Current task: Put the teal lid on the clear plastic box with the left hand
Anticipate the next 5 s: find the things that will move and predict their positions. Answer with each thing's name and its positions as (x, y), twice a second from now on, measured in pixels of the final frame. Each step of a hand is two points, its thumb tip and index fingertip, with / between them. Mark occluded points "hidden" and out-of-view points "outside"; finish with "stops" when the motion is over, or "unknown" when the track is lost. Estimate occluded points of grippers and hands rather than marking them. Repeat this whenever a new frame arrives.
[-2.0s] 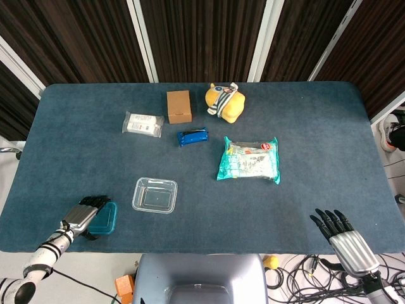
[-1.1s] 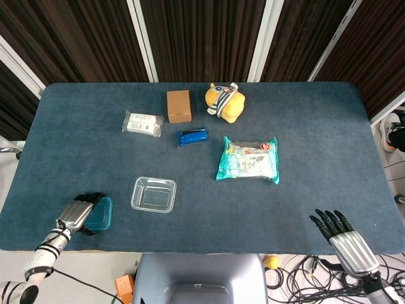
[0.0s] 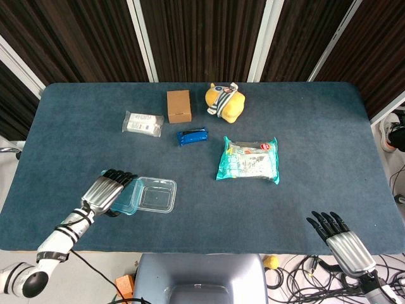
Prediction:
teal lid: (120, 192) (156, 197) (154, 194) (155, 196) (153, 194) (151, 194) (150, 193) stops
left robot hand: (120, 213)/(137, 176) (154, 217)/(173, 182) (156, 211)/(171, 175) (156, 213)/(171, 179) (153, 213)/(169, 178) (151, 213)/(165, 177) (149, 213)/(163, 177) (151, 210)/(165, 174) (151, 209)/(164, 172) (151, 210)/(164, 172) (146, 210)/(161, 175)

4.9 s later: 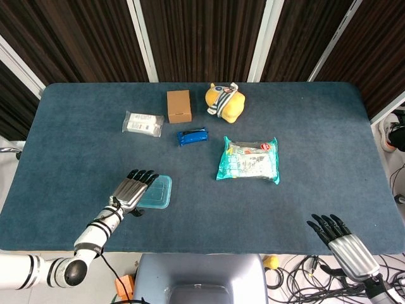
left robot hand: (144, 212)/(159, 175) (155, 204)/(171, 178) (158, 202)/(173, 180) (158, 202)/(172, 180) (158, 201)/(172, 179) (158, 200)/(172, 179) (149, 214)/(163, 191) (151, 215)/(166, 192) (151, 212)/(166, 188) (137, 200)/(150, 176) (137, 194)/(150, 173)

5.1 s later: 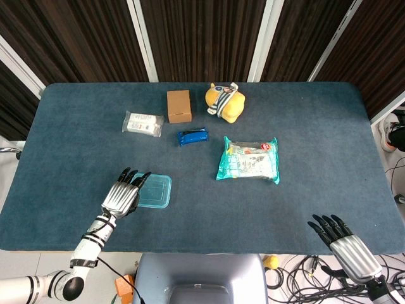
left robot hand: (139, 194)/(151, 172) (140, 193)/(152, 171) (140, 195)/(151, 173) (141, 196)/(153, 175) (135, 200)/(148, 178) (130, 211)/(145, 188) (134, 211)/(147, 189) (136, 212)/(149, 191) (137, 212)/(151, 191) (136, 211)/(149, 188) (106, 218)/(113, 190)

